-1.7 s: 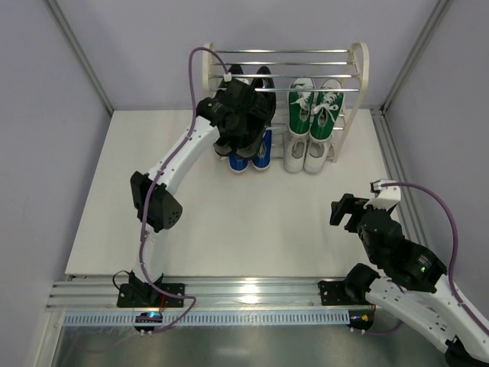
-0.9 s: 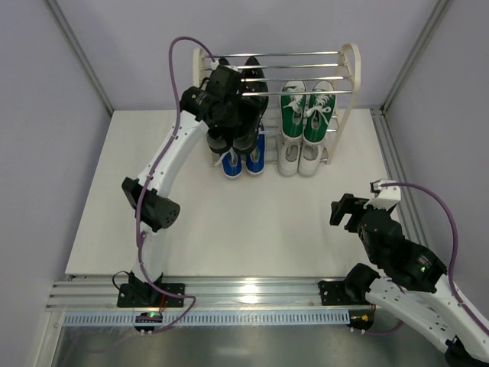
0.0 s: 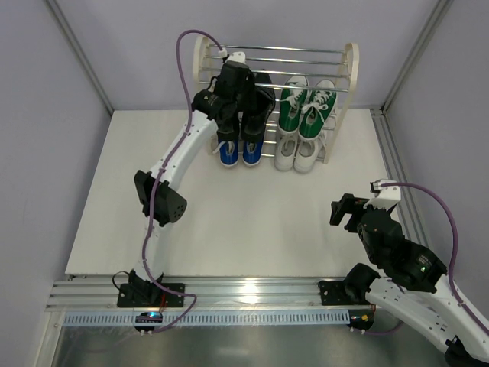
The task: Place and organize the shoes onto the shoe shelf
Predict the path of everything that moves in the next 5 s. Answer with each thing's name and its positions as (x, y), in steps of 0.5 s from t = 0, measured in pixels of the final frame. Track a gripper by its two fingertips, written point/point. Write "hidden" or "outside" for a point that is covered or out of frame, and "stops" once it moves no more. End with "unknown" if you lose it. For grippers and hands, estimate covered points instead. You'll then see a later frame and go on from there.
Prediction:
cream shoe rack with chrome bars: (274, 100) (274, 100) (274, 100) (274, 100) (274, 100) (274, 100) (279, 101) (294, 102) (312, 105) (322, 106) (325, 106)
black dress shoe: (230, 105) (230, 105) (230, 105) (230, 105) (230, 105) (230, 105) (233, 106) (247, 111) (266, 119) (279, 124) (282, 126)
black dress shoe: (258, 106) (258, 106) (258, 106) (258, 106) (258, 106) (258, 106) (261, 107) (276, 110) (294, 115) (306, 119) (308, 120)
green sneaker: (293, 106) (293, 106) (293, 106) (293, 106) (293, 106) (293, 106) (296, 106) (309, 106) (325, 107) (335, 108) (337, 108)
green sneaker: (318, 110) (318, 110) (318, 110) (318, 110) (318, 110) (318, 110) (321, 110) (335, 109) (352, 109) (362, 109) (364, 109)
blue sneaker: (228, 141) (228, 141) (228, 141) (228, 141) (228, 141) (228, 141) (232, 143) (245, 148) (261, 157) (272, 162) (275, 163)
blue sneaker: (254, 141) (254, 141) (254, 141) (254, 141) (254, 141) (254, 141) (257, 142) (269, 145) (285, 151) (295, 154) (297, 155)
white sneaker: (287, 145) (287, 145) (287, 145) (287, 145) (287, 145) (287, 145) (291, 146) (303, 146) (319, 148) (329, 149) (332, 150)
white sneaker: (309, 148) (309, 148) (309, 148) (309, 148) (309, 148) (309, 148) (313, 148) (326, 147) (343, 147) (352, 147) (354, 146)
robot's left gripper: (236, 102)/(253, 101) (225, 97)/(253, 96) (185, 110)/(216, 103) (169, 161)/(189, 147) (186, 156)/(187, 154) (187, 122)/(187, 122) (221, 124)/(221, 124) (237, 136)/(237, 135) (262, 149)/(262, 149) (275, 154)/(276, 154) (268, 158)/(268, 153)
robot's right gripper: (333, 203)/(361, 206) (333, 203)/(362, 206) (337, 195)/(367, 202) (349, 179)/(374, 193) (340, 181)/(341, 181) (358, 153)/(358, 153) (355, 151)/(355, 151) (357, 163)/(357, 163) (328, 176)/(328, 177) (318, 179)/(329, 188) (319, 178)/(324, 194)

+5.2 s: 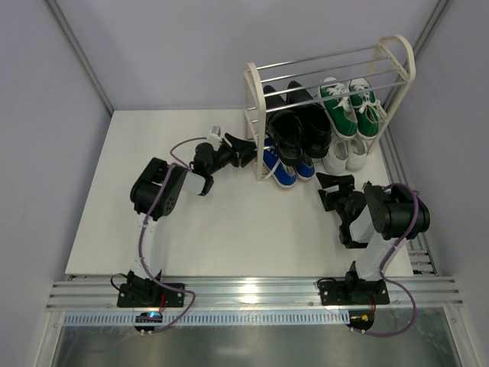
blue sneaker: (276, 163) (275, 162) (270, 154) stops
blue sneaker: (298, 155) (298, 155) (297, 153) (297, 153) (297, 153) (294, 148) stops
robot's left gripper: (259, 152)/(259, 144) (242, 163)/(242, 162) (235, 167)/(235, 166) (235, 169)/(235, 169) (235, 171)/(235, 171) (235, 171)/(235, 171) (235, 172)/(235, 171) (233, 154)/(233, 154) (221, 169)/(222, 169) (213, 177)/(213, 177) (212, 179)/(213, 179)
robot's right gripper: (318, 174)/(320, 189) (307, 190)/(307, 190) (288, 170)/(288, 170) (295, 184)/(295, 184) (315, 182)/(315, 182) (306, 166)/(306, 166) (302, 177)/(302, 178) (329, 155)/(329, 155) (352, 177)/(352, 177) (342, 142)/(342, 142) (331, 129)/(331, 129)

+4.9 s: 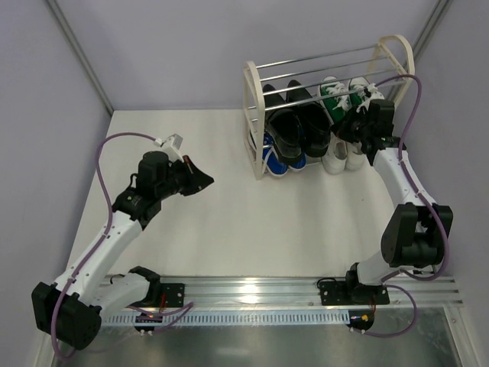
robot's left gripper: (212, 179)/(213, 179) (212, 179)/(213, 179) (212, 179)/(213, 179) (212, 180)/(212, 180) (203, 174)/(212, 171) (193, 173)/(212, 170) (237, 179)/(249, 169) (277, 171)/(277, 171) (281, 183)/(282, 183) (277, 163)/(277, 162) (272, 144)/(272, 143)
robot's right gripper: (331, 129)/(331, 129) (344, 129)/(344, 129) (321, 122)/(322, 122) (318, 125)/(318, 125) (356, 128)/(356, 128) (347, 160)/(347, 160) (325, 176)/(347, 179) (332, 184)/(332, 184) (334, 182)/(334, 182) (338, 183)/(338, 183) (339, 184)/(339, 184)

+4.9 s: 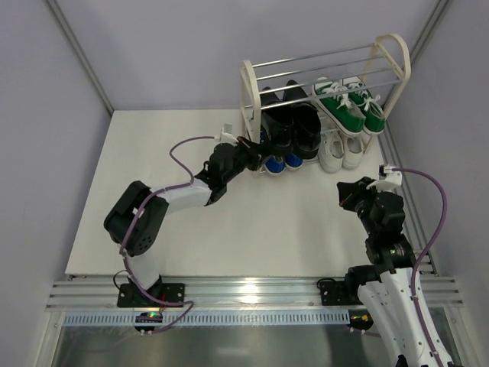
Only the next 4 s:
black dress shoe: (277, 122) (274, 119) (273, 120) (272, 120) (272, 120) (267, 119) stops
black dress shoe: (303, 120) (301, 119) (301, 119) (301, 119) (300, 119) (294, 119) stops
robot's left gripper: (275, 148)/(275, 147) (268, 144)/(268, 144) (268, 147)/(268, 147) (255, 162)/(256, 158) (237, 154)/(237, 153) (229, 154)/(230, 154) (223, 157)/(224, 155) (194, 162)/(208, 158) (180, 176)/(203, 171)
robot's right gripper: (339, 184)/(339, 184) (339, 184)/(339, 184) (337, 184)/(337, 184) (339, 178)/(339, 178) (332, 131)/(332, 131) (305, 126)/(305, 126) (327, 126)/(328, 126) (332, 163)/(353, 162) (337, 183)/(365, 177)

